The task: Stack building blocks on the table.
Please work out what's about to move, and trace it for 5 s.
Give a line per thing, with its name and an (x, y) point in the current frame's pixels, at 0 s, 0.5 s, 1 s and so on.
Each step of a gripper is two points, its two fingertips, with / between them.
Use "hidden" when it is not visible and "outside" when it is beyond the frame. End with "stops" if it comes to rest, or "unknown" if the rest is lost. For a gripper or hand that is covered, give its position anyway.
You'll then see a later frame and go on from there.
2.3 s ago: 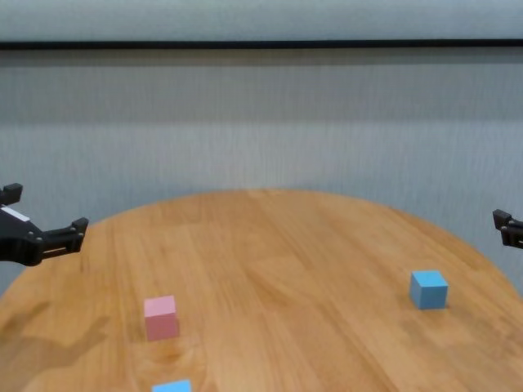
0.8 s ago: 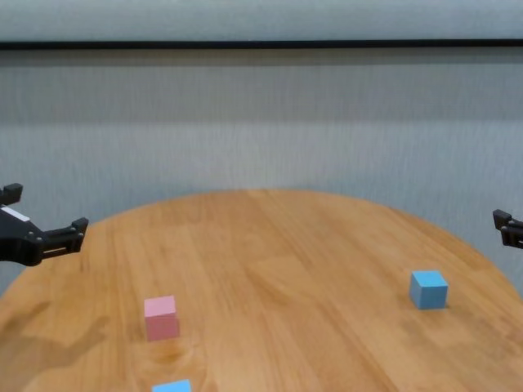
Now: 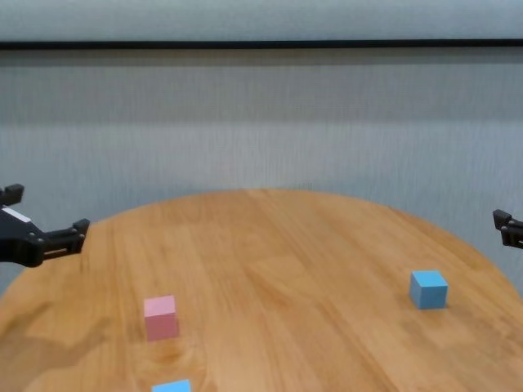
robot's left gripper: (21, 180)/(81, 215) (27, 184)/(82, 225) (54, 202)/(104, 247) (108, 232)/(152, 282) (147, 264)/(184, 323) (157, 297)/(187, 361) (167, 316)/(194, 381) (177, 333)/outside (179, 341)/outside (180, 344)/outside (180, 351)/outside

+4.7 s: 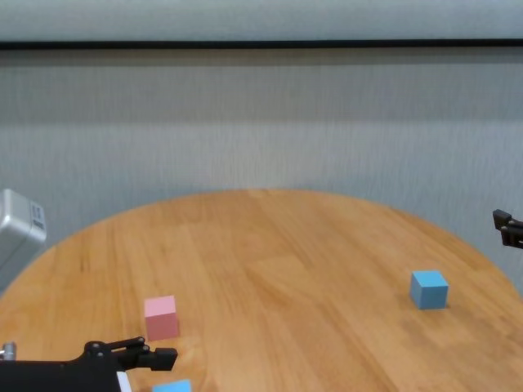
blue cube: (172, 390) (172, 390) (172, 390) (175, 384) (181, 370) (192, 342) (238, 291) (277, 275) (291, 280) (306, 285) (293, 296)
robot's left gripper: (180, 346)/outside (180, 355)/outside (181, 358)/outside (184, 363)/outside (186, 364)/outside (202, 315)/(215, 337) (242, 267)/(257, 287) (277, 250)/(292, 269) (293, 253)/(308, 272) (301, 262)/(316, 280) (295, 269)/(310, 287)

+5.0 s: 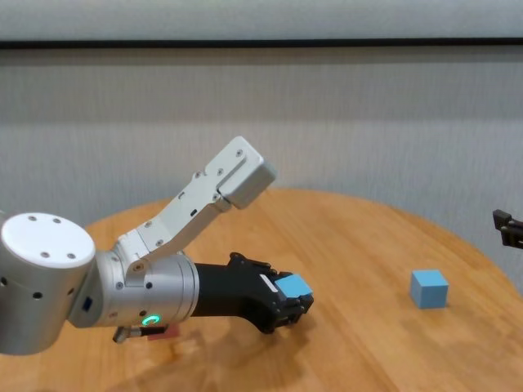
blue cube: (293, 296) (287, 304) stops
robot's left gripper: (295, 269)/(310, 287) (287, 268)/(306, 290) (261, 239)/(291, 270) (197, 204)/(238, 239) (147, 201)/(189, 239) (130, 206)/(172, 247) stops
robot's right gripper: (492, 214)/outside (492, 214)/outside (492, 214)/outside (492, 214)/outside (492, 214)/outside (478, 222)/outside (444, 251)/(502, 225) (417, 263)/(474, 240) (406, 268)/(463, 245) (399, 278)/(457, 256) (400, 285)/(458, 263)

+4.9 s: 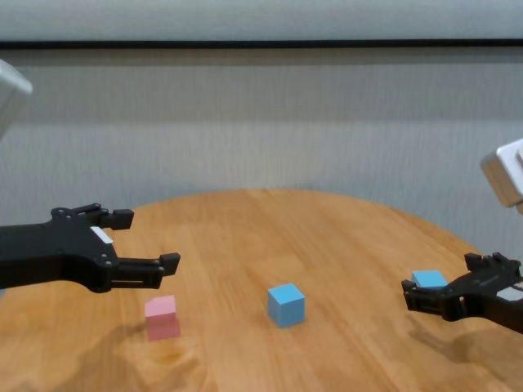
robot's right gripper: (400, 284)/(457, 262) (399, 289)/(456, 268) (396, 292)/(454, 272) (394, 293)/(451, 273) (392, 292)/(448, 273) (390, 292)/(446, 273) (392, 286)/(448, 269) (390, 279)/(447, 265) (388, 282)/(444, 269) (386, 286)/(443, 273) (385, 286)/(441, 274)

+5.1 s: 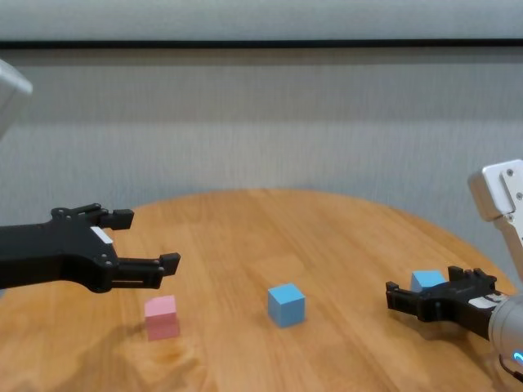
blue cube: (428, 290) (428, 290) (429, 290) (431, 288) (426, 274) (399, 241) (353, 222) (320, 224) (303, 238) (298, 252) (296, 264)
robot's right gripper: (384, 286)/(441, 274) (386, 287)/(438, 276) (395, 286)/(433, 279) (404, 286)/(428, 281) (402, 271)/(423, 266) (370, 237)/(390, 232) (323, 218)/(342, 212) (290, 221)/(309, 215) (274, 235)/(294, 228) (270, 255)/(289, 248) (268, 267)/(287, 259)

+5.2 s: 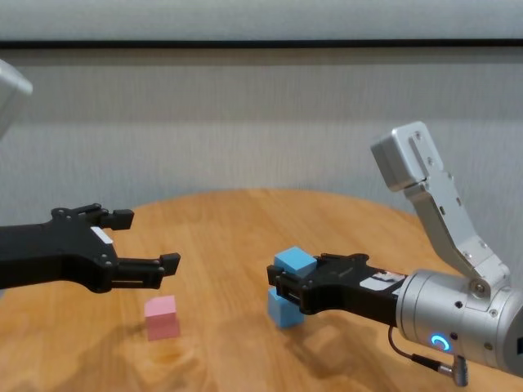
blue cube: (295, 269) (292, 274) (291, 275) (290, 277) (288, 279) stops
robot's right gripper: (266, 270)/(285, 262) (263, 274)/(282, 266) (262, 277)/(281, 269) (262, 279)/(282, 271) (261, 279)/(280, 271) (260, 280)/(280, 272) (260, 281)/(279, 273) (259, 280)/(278, 272) (258, 280)/(280, 271) (256, 270)/(292, 257) (280, 232)/(329, 218)

